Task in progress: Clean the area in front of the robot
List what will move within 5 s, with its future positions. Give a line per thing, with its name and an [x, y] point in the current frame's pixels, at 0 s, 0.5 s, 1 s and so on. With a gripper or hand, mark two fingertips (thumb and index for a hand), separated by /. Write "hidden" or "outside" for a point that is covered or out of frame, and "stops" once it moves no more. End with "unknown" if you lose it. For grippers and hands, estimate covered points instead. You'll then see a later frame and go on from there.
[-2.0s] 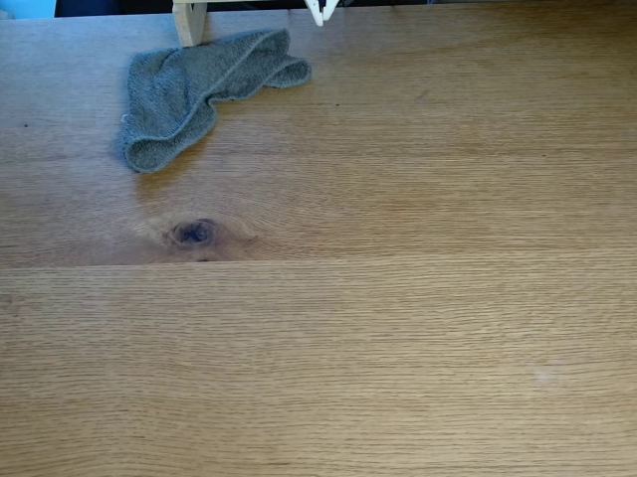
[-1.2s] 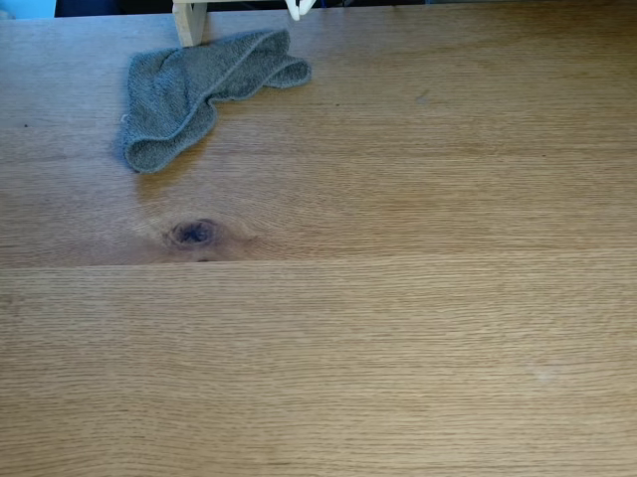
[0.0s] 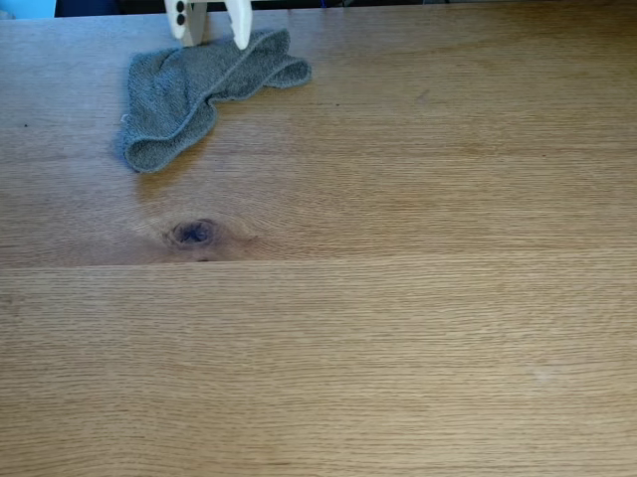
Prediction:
grey cloth: [199, 87] [199, 87] [194, 90] [182, 94] [198, 77] [273, 36] [391, 19] [428, 47] [417, 71] [448, 93] [425, 99]
white robot gripper: [179, 38]/[243, 48] [154, 69]/[216, 86] [150, 90]/[209, 106] [135, 97]/[173, 113] [152, 72]/[178, 80] [238, 25]/[258, 27] [367, 16]/[387, 13] [413, 57]/[431, 50] [396, 85]/[415, 81] [412, 96]/[431, 94] [385, 100]/[404, 99]

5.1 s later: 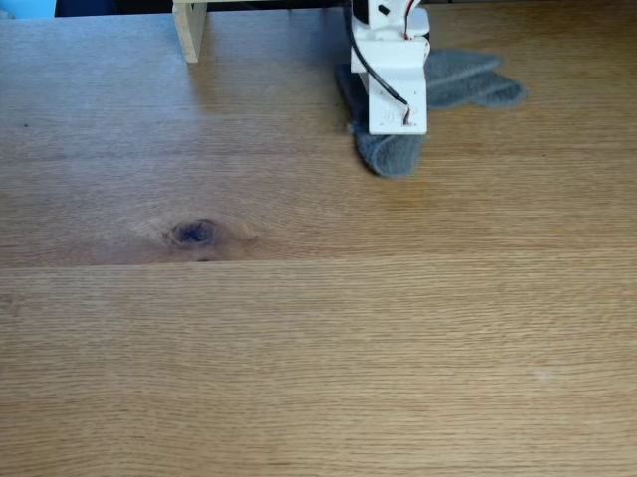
grey cloth: [418, 99] [448, 85] [421, 117] [428, 85] [395, 117] [341, 107] [269, 102] [174, 99] [175, 114] stops
white robot gripper: [377, 100]/[396, 99] [423, 93]/[440, 89] [381, 115]/[400, 115] [403, 93]/[421, 90] [347, 114]/[366, 115] [289, 96]/[312, 99] [217, 87]/[242, 91] [125, 83]/[148, 89] [134, 101]/[181, 122] [216, 97]/[224, 93] [299, 68]/[306, 63]
human hand: outside outside outside outside outside outside outside [546, 17]/[533, 27] [560, 4]/[545, 14] outside outside

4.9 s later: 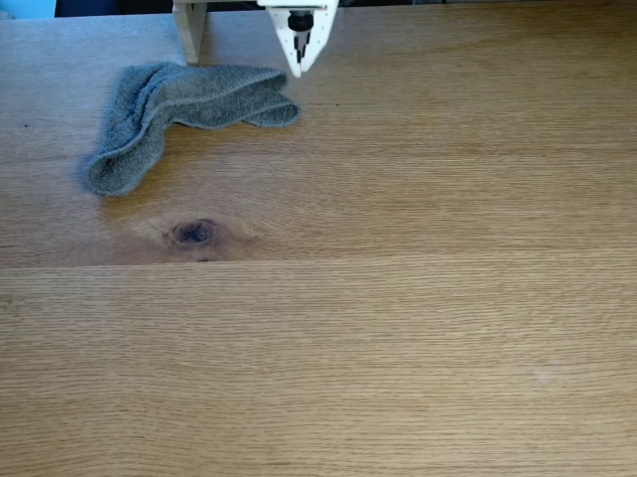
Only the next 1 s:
white robot gripper: [298, 77]/[305, 72] [305, 35]/[311, 30] [326, 27]/[332, 22]

